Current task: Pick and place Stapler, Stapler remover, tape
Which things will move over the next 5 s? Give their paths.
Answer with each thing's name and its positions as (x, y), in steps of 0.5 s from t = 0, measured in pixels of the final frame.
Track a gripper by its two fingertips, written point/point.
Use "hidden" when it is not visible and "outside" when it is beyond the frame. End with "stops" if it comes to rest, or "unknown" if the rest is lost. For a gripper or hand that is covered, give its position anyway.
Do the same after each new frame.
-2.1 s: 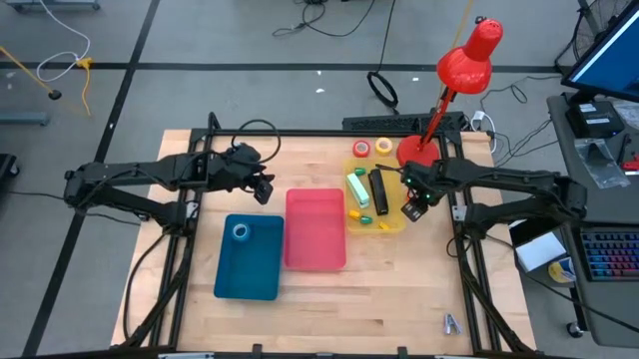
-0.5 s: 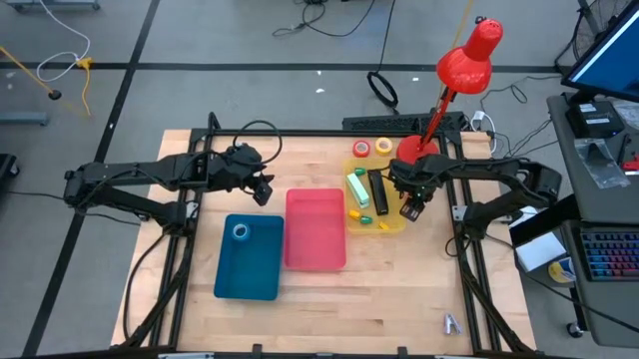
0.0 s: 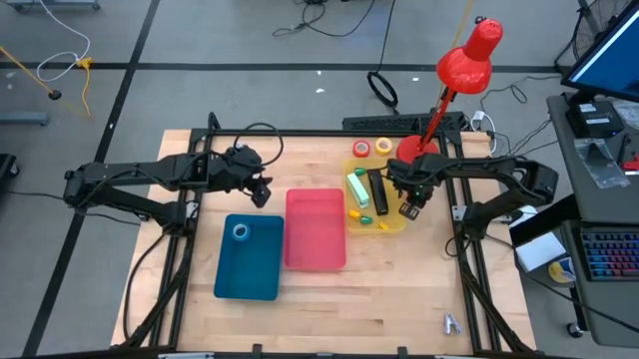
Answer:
orange tape roll: hidden (421, 204) (421, 203) (389, 194) (357, 185) (331, 176) (326, 172) (323, 174) (309, 182) (265, 197) hidden
robot's left gripper: (266, 169)/(274, 178) (267, 171)/(274, 180) (266, 171)/(274, 180) (270, 169)/(277, 179) (300, 166)/(304, 177) (319, 171)/(322, 184) (319, 172)/(322, 186) (325, 176)/(328, 190) (321, 194)/(322, 197) (263, 211)/(264, 213) (263, 231)/(264, 233)
robot's right gripper: (418, 205)/(419, 203) (416, 209)/(419, 205) (418, 210)/(420, 209) (408, 205)/(409, 204) (357, 173)/(356, 172) (332, 181)/(330, 180) (328, 172)/(327, 172) (323, 174)/(323, 173) (320, 178)/(319, 178) (322, 175)/(321, 173) (323, 173)/(321, 171)

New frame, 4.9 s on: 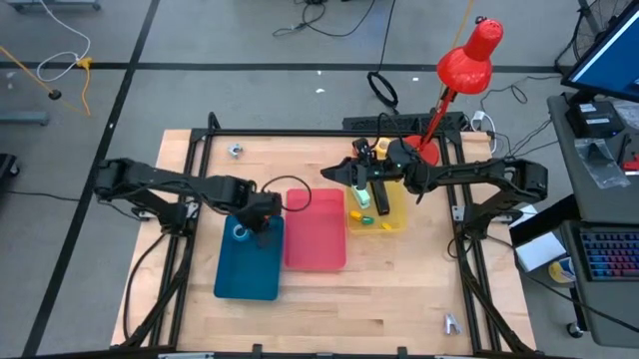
robot's left gripper: (262, 227)/(263, 229) (264, 240)/(265, 242) (264, 238)/(265, 241) (265, 239)/(270, 245) (264, 227)/(273, 234) (270, 189)/(280, 194) (274, 161)/(283, 168) (278, 144)/(287, 153) (277, 140)/(286, 149) stops
robot's right gripper: (323, 172)/(321, 171) (323, 173)/(321, 171) (324, 177)/(322, 175) (325, 181)/(322, 178) (328, 180)/(325, 177) (336, 154)/(339, 149) (366, 133)/(372, 129) (372, 140)/(378, 138) (380, 142)/(386, 140) (387, 140)/(393, 139) (383, 145)/(390, 144)

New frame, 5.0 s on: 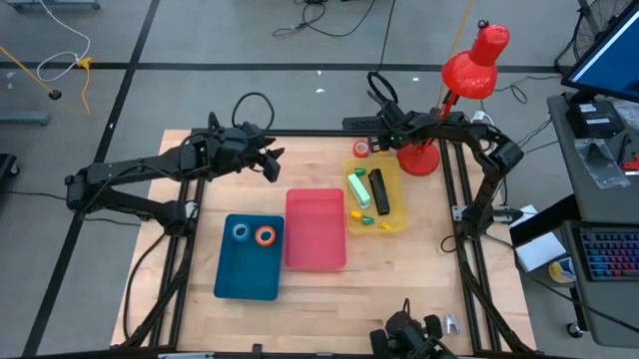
yellow tape roll: (383, 146) (383, 146) (382, 145) (371, 144) (352, 142) (333, 140) (324, 142) (321, 145) (318, 149) (293, 183) (252, 229)
robot's left gripper: (276, 139)/(285, 148) (276, 138)/(285, 148) (276, 133)/(285, 142) (274, 129)/(283, 138) (278, 130)/(286, 139) (308, 142)/(312, 151) (316, 151)/(320, 159) (320, 149)/(322, 157) (329, 156)/(330, 161) (301, 188)/(302, 189) (263, 233)/(265, 234)
robot's right gripper: (383, 145)/(390, 144) (380, 138)/(387, 137) (384, 139)/(390, 138) (384, 145)/(389, 144) (372, 115)/(374, 115) (331, 124)/(331, 123) (323, 138)/(323, 137) (320, 138)/(321, 137) (317, 144)/(317, 143) (320, 155)/(323, 149) (321, 153)/(324, 146)

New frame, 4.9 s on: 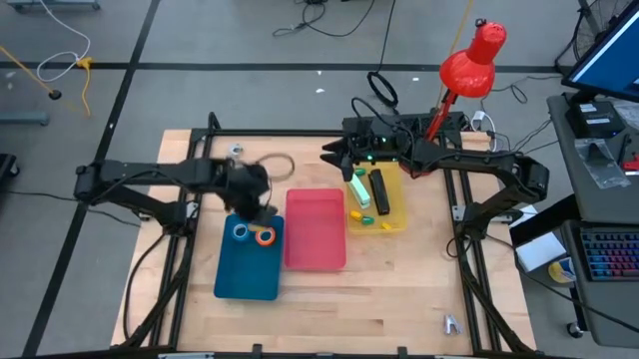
yellow tape roll: (255, 223) (242, 252) stops
robot's left gripper: (268, 225)/(269, 226) (247, 255)/(250, 256) (237, 261)/(240, 263) (237, 260)/(243, 265) (242, 246)/(254, 253) (242, 185)/(252, 189) (244, 175)/(253, 180) (243, 170)/(253, 175) stops
robot's right gripper: (320, 154)/(323, 147) (321, 153)/(324, 146) (321, 154)/(324, 146) (321, 154)/(324, 146) (322, 150)/(325, 143) (347, 127)/(354, 122) (349, 134)/(356, 130) (361, 135)/(368, 132) (359, 142)/(367, 139) stops

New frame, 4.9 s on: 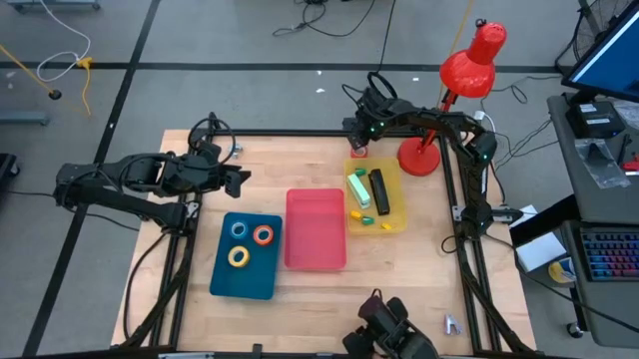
red tape roll: (358, 150) (358, 150) (358, 150) (344, 142) (329, 135) (318, 145) (313, 158) (311, 158) (308, 158) (297, 167) (275, 190)
robot's left gripper: (243, 167)/(253, 172) (243, 166)/(252, 171) (245, 164)/(254, 169) (246, 166)/(255, 172) (259, 168)/(269, 175) (303, 177)/(307, 187) (308, 166)/(309, 177) (308, 164)/(310, 175) (306, 155)/(309, 165) (314, 157)/(317, 166) (287, 200)/(287, 201)
robot's right gripper: (358, 142)/(365, 139) (361, 147)/(368, 143) (361, 151)/(367, 147) (362, 141)/(363, 140) (340, 117)/(341, 117) (317, 143)/(317, 141) (311, 155)/(311, 153) (310, 153)/(310, 152) (308, 154)/(308, 153) (305, 156)/(305, 155) (314, 176)/(315, 169)

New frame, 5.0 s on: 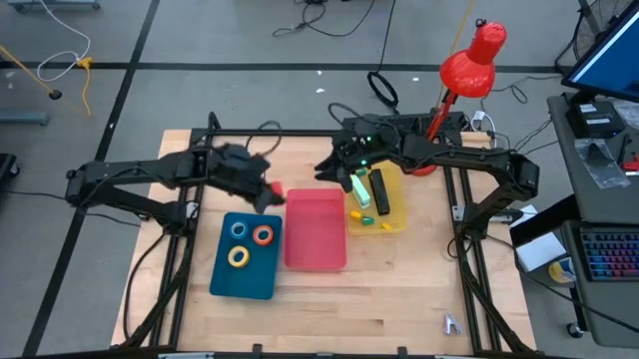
red tape roll: (275, 190) (263, 235) (257, 262) (259, 263) stops
robot's left gripper: (287, 200)/(287, 201) (267, 247)/(269, 247) (262, 270)/(264, 272) (259, 270)/(267, 274) (263, 245)/(274, 249) (237, 165)/(248, 168) (224, 146)/(236, 148) (226, 156)/(237, 156) stops
robot's right gripper: (314, 176)/(315, 169) (318, 177)/(319, 168) (318, 177)/(319, 169) (318, 177)/(319, 169) (318, 177)/(319, 169) (323, 166)/(324, 159) (335, 158)/(335, 149) (341, 152)/(343, 143) stops

